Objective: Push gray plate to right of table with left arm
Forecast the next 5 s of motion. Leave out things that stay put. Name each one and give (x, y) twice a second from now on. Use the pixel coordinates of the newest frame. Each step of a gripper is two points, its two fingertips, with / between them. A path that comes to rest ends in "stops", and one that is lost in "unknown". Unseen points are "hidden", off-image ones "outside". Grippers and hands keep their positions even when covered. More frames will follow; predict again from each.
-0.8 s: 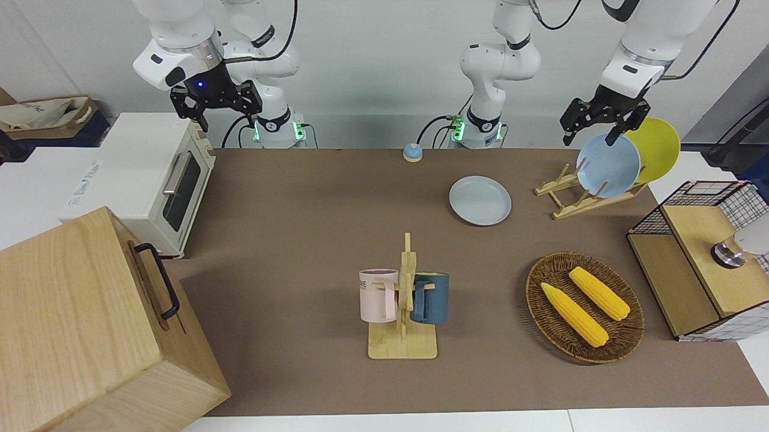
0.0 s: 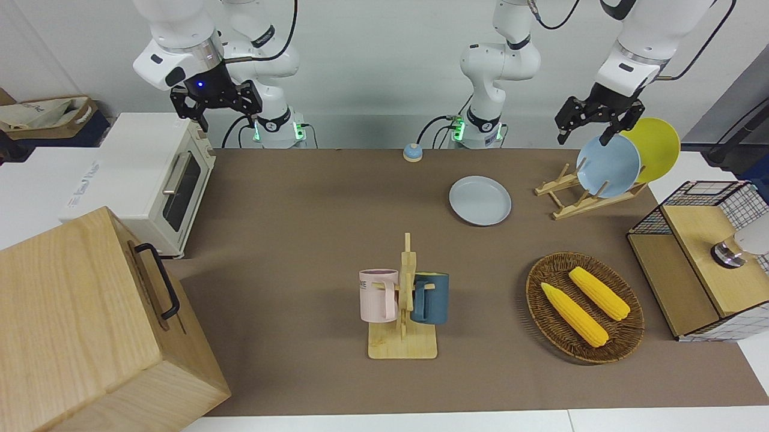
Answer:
robot's left gripper: (562, 141)/(601, 141) (560, 140)/(599, 140) (554, 146)/(592, 147) (546, 166)/(581, 166) (532, 182)/(565, 182) (519, 195)/(549, 195) (504, 200)/(532, 201) (500, 202)/(528, 203) (500, 204)/(524, 204) (509, 206)/(511, 206) (510, 206)/(510, 206)

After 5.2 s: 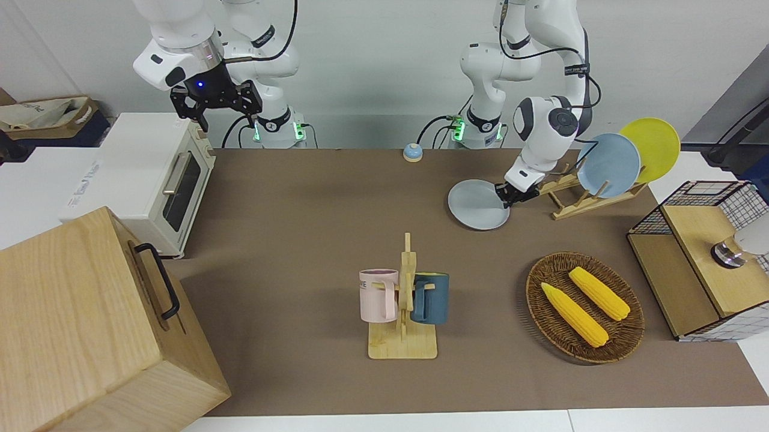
gray plate: (478, 204) (459, 205) (430, 206) (388, 208) (366, 212) (337, 211) (327, 211) stops
robot's left gripper: (507, 206)/(508, 206) (486, 207)/(487, 207) (444, 205)/(445, 205) (396, 211)/(396, 211) (369, 210)/(370, 210) (360, 208)/(361, 208) (346, 209)/(367, 207) (344, 205)/(373, 202) (360, 193)/(390, 191) (394, 188)/(425, 188) (446, 180)/(478, 180)

